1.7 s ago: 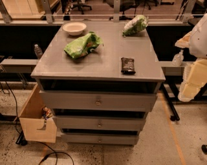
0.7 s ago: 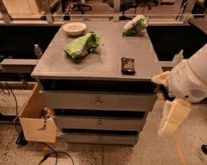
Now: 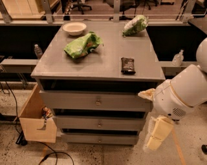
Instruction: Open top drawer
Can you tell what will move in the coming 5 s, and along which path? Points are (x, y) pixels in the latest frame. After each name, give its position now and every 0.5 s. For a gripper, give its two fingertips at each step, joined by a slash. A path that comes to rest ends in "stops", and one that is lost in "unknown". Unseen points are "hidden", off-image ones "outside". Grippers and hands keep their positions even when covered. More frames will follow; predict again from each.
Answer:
white robot gripper with yellow fingers: (138, 94)/(148, 151) (137, 93)/(148, 143) (136, 91)/(147, 134) (136, 90)/(146, 130) (134, 89)/(143, 126) (132, 89)/(138, 121) (131, 91)/(134, 115) (131, 92)/(132, 108) (131, 93)/(132, 104) (131, 95)/(132, 105) (131, 96)/(132, 105)

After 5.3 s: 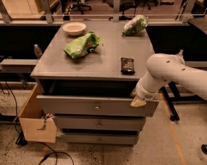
gray wooden drawer: (98, 100) (98, 100) (98, 100) (98, 100) (98, 100) (98, 100) (98, 101) (98, 101) (98, 101) (97, 103) (97, 105)
white robot gripper with yellow fingers: (131, 96)/(132, 105) (131, 96)/(132, 105) (131, 96)/(132, 105) (131, 96)/(132, 105) (131, 96)/(132, 105) (131, 94)/(134, 110) (131, 87)/(137, 122) (130, 90)/(137, 125) (130, 95)/(135, 128) (130, 104)/(133, 123) (131, 109)/(134, 122)

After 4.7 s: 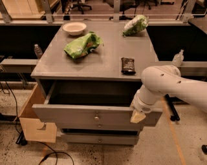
white robot gripper with yellow fingers: (130, 107)/(133, 122) (131, 110)/(134, 122) (132, 112)/(135, 123) (132, 113)/(135, 124) (133, 109)/(137, 131) (135, 102)/(140, 138) (135, 98)/(141, 131) (136, 98)/(140, 120) (137, 104)/(138, 109) (135, 105)/(137, 109) (133, 107)/(135, 110)

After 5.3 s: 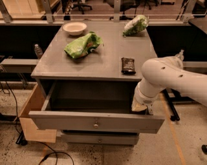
gray wooden drawer: (97, 107) (97, 107) (97, 107) (96, 108) (96, 109) (96, 111) (96, 114) (95, 117) (95, 119) stops
white robot gripper with yellow fingers: (132, 108)/(134, 110) (131, 111)/(132, 114) (131, 113)/(133, 117) (132, 114)/(133, 117) (133, 114)/(134, 118) (135, 119)/(136, 122) (137, 124)/(138, 128) (138, 129)/(140, 132) (140, 133)/(141, 136) (141, 132)/(142, 135) (141, 122)/(142, 125)

